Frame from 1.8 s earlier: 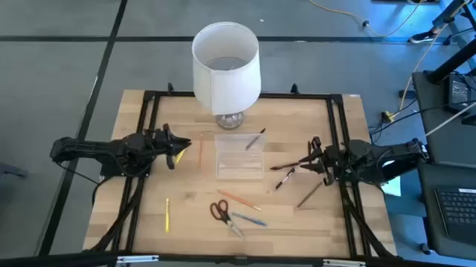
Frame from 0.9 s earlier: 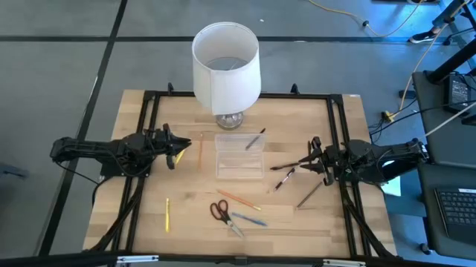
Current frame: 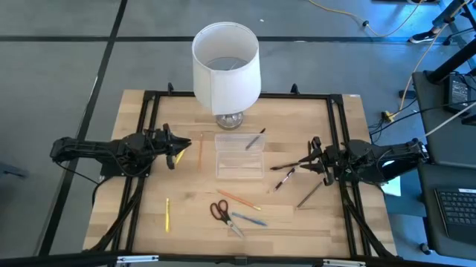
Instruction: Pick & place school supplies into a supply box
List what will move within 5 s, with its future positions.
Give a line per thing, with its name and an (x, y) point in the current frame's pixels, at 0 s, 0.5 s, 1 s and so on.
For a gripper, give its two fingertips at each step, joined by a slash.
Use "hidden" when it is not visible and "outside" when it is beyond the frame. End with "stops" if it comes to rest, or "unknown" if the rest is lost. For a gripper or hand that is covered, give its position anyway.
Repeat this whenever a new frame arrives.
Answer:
robot's right gripper: (300, 166)/(299, 162) (300, 166)/(299, 162) (300, 166)/(299, 162) (300, 166)/(299, 162) (300, 166)/(299, 162) (302, 150)/(302, 146) (310, 133)/(313, 131) (304, 143)/(307, 141) (305, 146)/(314, 142) (310, 144)/(318, 142) (308, 141)/(316, 140)

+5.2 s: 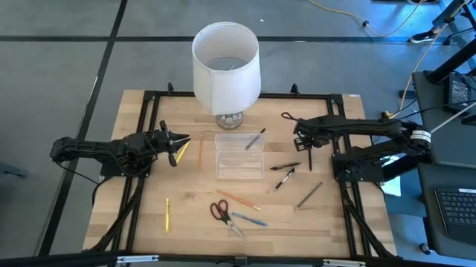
black pen: (309, 156) (310, 156) (311, 155) (311, 153) (297, 152) (277, 155) (258, 159) (247, 165) (245, 167) (242, 175) (245, 165)
robot's right gripper: (308, 145)/(315, 143) (304, 149)/(311, 148) (306, 150)/(310, 148) (306, 148)/(308, 147) (288, 144)/(290, 142) (270, 155)/(271, 153) (243, 160)/(243, 157) (235, 166)/(236, 163) (236, 167)/(236, 164) (232, 163)/(233, 157) (230, 163)/(231, 157)

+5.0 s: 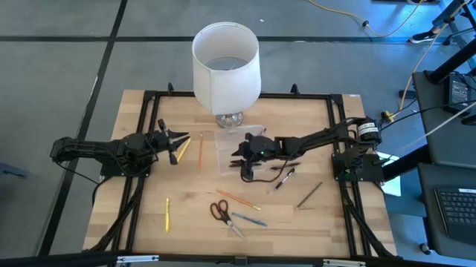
robot's left gripper: (189, 134)/(190, 137) (189, 134)/(190, 137) (183, 126)/(185, 128) (177, 133)/(179, 134) (180, 143)/(182, 145) (178, 138)/(184, 141) (170, 140)/(177, 141) (165, 142)/(172, 142) (165, 144)/(171, 144) (166, 147)/(172, 146) (169, 145)/(171, 145)
robot's right gripper: (230, 163)/(231, 157) (240, 175)/(239, 168) (277, 166)/(278, 159) (282, 162)/(283, 155) stops

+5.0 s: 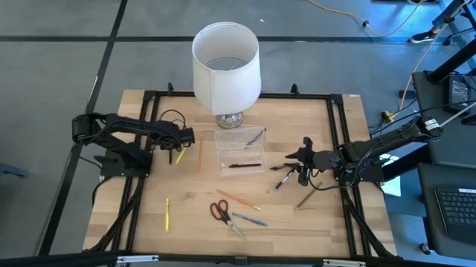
black pen: (170, 150) (169, 149) (162, 141) (188, 155) (215, 166) (240, 163) stops
robot's left gripper: (169, 145)/(171, 145) (170, 143)/(171, 143) (162, 133)/(164, 133) (181, 142)/(181, 143) (229, 168)/(229, 169) (248, 157)/(249, 158) (247, 156)/(248, 158) (246, 158)/(247, 160) (246, 158)/(247, 160) (246, 152)/(248, 158) (233, 150)/(234, 156)

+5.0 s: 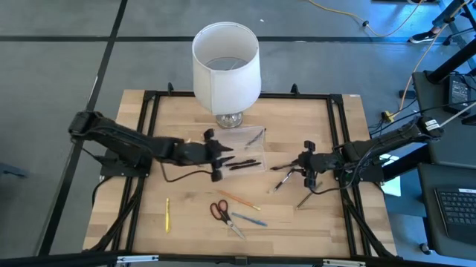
black pen: (286, 166) (286, 166) (286, 166) (286, 166) (285, 165) (288, 166) (279, 160) (258, 159) (245, 162) stops
robot's left gripper: (233, 150)/(234, 156) (220, 146)/(221, 151) stops
robot's right gripper: (292, 170)/(292, 163) (291, 165)/(292, 158) (292, 167)/(292, 160) (291, 169)/(291, 164) (292, 168)/(292, 166) (295, 169)/(295, 167) (288, 162)/(288, 160) (261, 162)/(261, 160) (250, 164)/(250, 162) (252, 165)/(251, 162) (254, 163)/(254, 158)

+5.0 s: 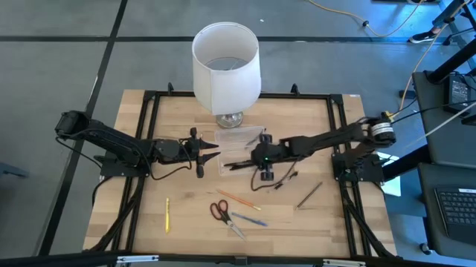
yellow pen: (183, 151) (183, 151) (183, 151) (183, 151) (183, 151) (183, 151) (184, 150) (185, 148) (186, 146) (197, 140) (217, 145)
robot's left gripper: (219, 147)/(221, 152) (208, 137)/(211, 142) (191, 141)/(194, 143) (190, 140)/(195, 144) (180, 146)/(187, 150) (177, 155)/(183, 158) (176, 160)/(181, 161) (177, 159)/(180, 160) (180, 154)/(182, 155) (191, 149)/(193, 150) (213, 154)/(214, 156)
robot's right gripper: (254, 163)/(254, 158) (278, 169)/(279, 163) (283, 167)/(284, 162) stops

